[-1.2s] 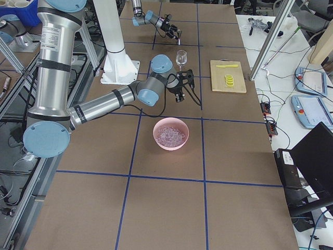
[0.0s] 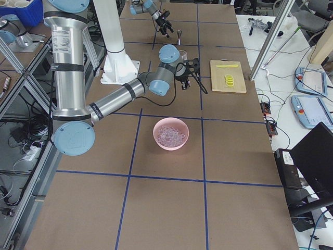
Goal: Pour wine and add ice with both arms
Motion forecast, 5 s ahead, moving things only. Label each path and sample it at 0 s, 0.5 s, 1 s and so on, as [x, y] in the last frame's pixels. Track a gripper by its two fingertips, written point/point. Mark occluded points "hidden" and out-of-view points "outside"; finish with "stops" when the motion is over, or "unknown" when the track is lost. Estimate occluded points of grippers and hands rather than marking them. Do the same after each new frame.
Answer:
small clear ice cube: [186, 88] [184, 75] [182, 62] [181, 49] [181, 50] [181, 52] [181, 54] [181, 58] [181, 62] stops
robot's left gripper: [169, 34]/[165, 38] [164, 31]/[159, 35] [162, 29]/[157, 33] [159, 27]/[155, 31] [158, 26]/[154, 30] [158, 25]/[154, 29] [157, 23]/[153, 27] [157, 22]/[152, 26] [170, 15]/[165, 20] [186, 6]/[182, 12] outside/[193, 1]
robot's right gripper: [189, 79]/[189, 83] [190, 58]/[191, 62] [184, 46]/[185, 50] [181, 45]/[182, 48] [181, 47]/[181, 50] [181, 48]/[181, 52] [181, 46]/[181, 53] [180, 41]/[180, 53] [181, 43]/[180, 55] [186, 51]/[186, 63] [197, 71]/[200, 83]

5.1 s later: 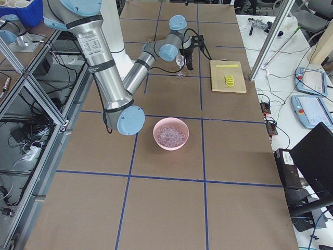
robot's right gripper: [199, 74]/[201, 86] [204, 114]/[210, 127] [201, 149]/[208, 166] [193, 159]/[198, 177] [188, 158]/[191, 177] [188, 158]/[189, 177] [188, 157]/[189, 176] stops

